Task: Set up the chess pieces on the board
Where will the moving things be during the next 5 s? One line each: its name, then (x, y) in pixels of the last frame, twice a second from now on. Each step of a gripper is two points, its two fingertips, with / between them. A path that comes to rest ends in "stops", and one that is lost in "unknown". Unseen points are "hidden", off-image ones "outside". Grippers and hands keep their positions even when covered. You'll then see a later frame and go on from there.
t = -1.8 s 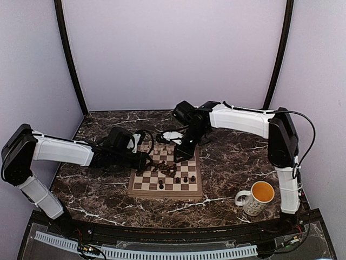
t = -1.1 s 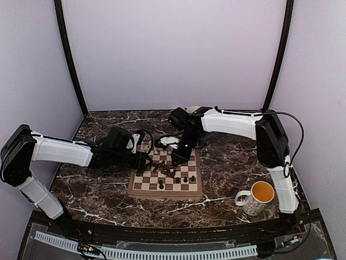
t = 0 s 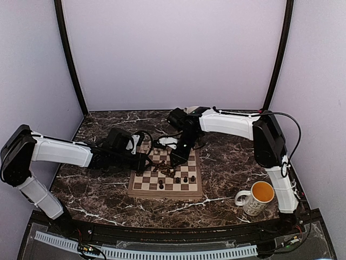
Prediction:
dark chess rook: (175, 167) (173, 167) (169, 162) (179, 166) (188, 169) (190, 175) (191, 181) (192, 186) stops
robot's left gripper: (144, 162)/(152, 163) (144, 162)/(152, 163) (150, 160)/(158, 161) (153, 161)/(159, 163) (152, 160)/(159, 163) (149, 158)/(156, 161) (149, 159)/(156, 161) (149, 159)/(156, 161) (149, 159)/(156, 161) (146, 160)/(153, 162) (145, 161)/(152, 164)
robot's right gripper: (173, 166)/(174, 163) (173, 165)/(174, 162) (172, 158)/(173, 156) (171, 155)/(171, 153) (188, 165)/(188, 163) (192, 188)/(192, 185) (191, 185)/(191, 182) (192, 188)/(192, 182) (184, 174)/(185, 167) (182, 166)/(182, 159) (178, 168)/(177, 160)

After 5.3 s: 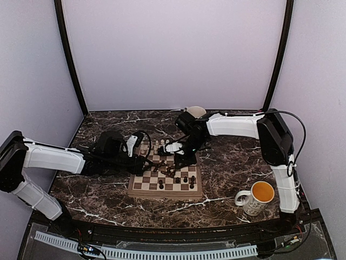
tall dark chess piece: (173, 167) (173, 170) (171, 165) (170, 165) (169, 163) (167, 154) (164, 146) (168, 155) (174, 176) (173, 184) (171, 185)
robot's left gripper: (145, 161)/(152, 164) (148, 161)/(155, 163) (160, 162)/(165, 162) (164, 162)/(167, 162) (165, 162)/(168, 161) (166, 162)/(167, 161) (159, 149)/(161, 150) (167, 144)/(169, 147) (171, 173)/(172, 176) (171, 179)/(172, 182) (170, 181)/(171, 184)
robot's right gripper: (177, 169)/(176, 164) (176, 169)/(176, 166) (174, 166)/(174, 164) (172, 166)/(172, 164) (172, 165)/(172, 163) (172, 165)/(172, 162) (180, 150)/(181, 146) (192, 150)/(193, 145) stops

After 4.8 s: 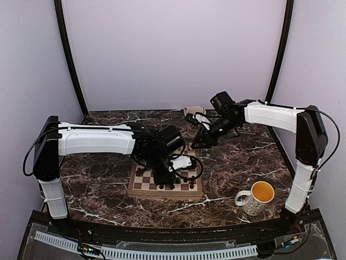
dark chess knight: hidden hidden hidden hidden hidden (172, 174) (172, 174) (172, 174) (171, 176) (166, 170) (169, 160)
dark chess pawn: hidden hidden hidden hidden hidden (163, 174) (163, 174) (162, 174) (153, 174) stops
robot's left gripper: (171, 180)/(171, 184) (169, 180)/(170, 184) (168, 180)/(169, 184) (167, 178)/(169, 186) (172, 164)/(175, 170) (169, 165)/(172, 167) (170, 172)/(173, 176) (168, 173)/(172, 178) (169, 173)/(171, 176) (167, 169)/(169, 172) (174, 152)/(176, 155)
robot's right gripper: (192, 147)/(194, 142) (192, 147)/(194, 142) (192, 148)/(194, 143) (191, 150)/(193, 145) (192, 150)/(193, 145) (194, 147)/(196, 142) (195, 147)/(197, 142) (196, 146)/(198, 142) (196, 146)/(197, 142) (199, 128)/(202, 125) (197, 127)/(199, 127)

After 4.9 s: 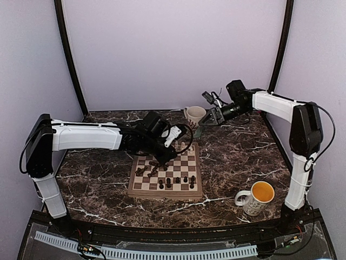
dark chess knight: (165, 163) (182, 146) (183, 145) (188, 139) (188, 158) (186, 184) stops
robot's left gripper: (173, 153)/(176, 156) (178, 148)/(180, 150) (179, 147)/(182, 149) (162, 143)/(171, 149) (150, 136)/(159, 139) (150, 136)/(159, 138) (150, 136)/(159, 138) (150, 137)/(159, 138) (150, 137)/(160, 139) (146, 135)/(163, 138) (134, 135)/(153, 141)
robot's right gripper: (199, 124)/(201, 125) (183, 142)/(185, 143) (181, 143)/(182, 143) (187, 137)/(187, 137) (186, 161)/(186, 160) (186, 182)/(186, 180) (186, 185)/(185, 182) (184, 185)/(184, 182) (183, 186)/(182, 180) (177, 176)/(178, 156) (192, 150)/(198, 134)

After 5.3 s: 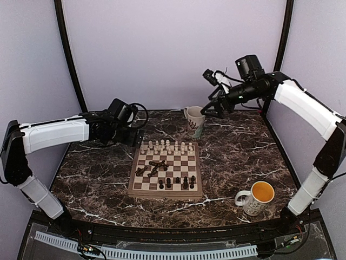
robot's left gripper: (121, 132)/(142, 138) (134, 157)/(139, 160) (134, 167)/(140, 169) (136, 166)/(140, 167) (143, 172)/(146, 174) (141, 170)/(147, 173) (140, 169)/(145, 173) (139, 173)/(145, 176) (141, 174)/(144, 176) (141, 174)/(144, 176) (148, 169)/(150, 170)
robot's right gripper: (201, 114)/(208, 100) (208, 117)/(218, 108) (205, 119)/(212, 112) (204, 122)/(211, 115) (204, 123)/(211, 116) (203, 125)/(210, 119) (203, 126)/(209, 119) (202, 127)/(208, 121) (200, 130)/(206, 124) (192, 129)/(197, 125) (172, 148)/(176, 146)

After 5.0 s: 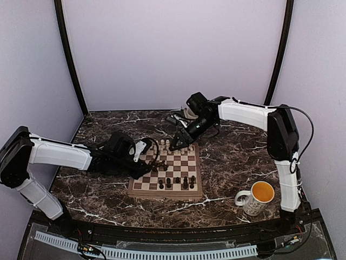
dark chess pawn: (153, 167) (154, 164) (155, 163) (154, 161) (157, 159) (168, 160) (170, 167) (168, 174) (169, 179) stops
robot's left gripper: (148, 168)/(150, 170) (150, 166)/(153, 168) (151, 167)/(153, 169) (151, 167)/(153, 168) (145, 171)/(147, 172) (141, 170)/(144, 171) stops
robot's right gripper: (171, 149)/(175, 147) (160, 156)/(164, 156) (156, 158)/(158, 159) (155, 159)/(156, 159) (156, 156)/(156, 156) (171, 159)/(172, 158) (170, 168)/(170, 166) (169, 173)/(169, 171) (170, 179)/(170, 177) (170, 182)/(170, 178) (170, 178)/(170, 172)

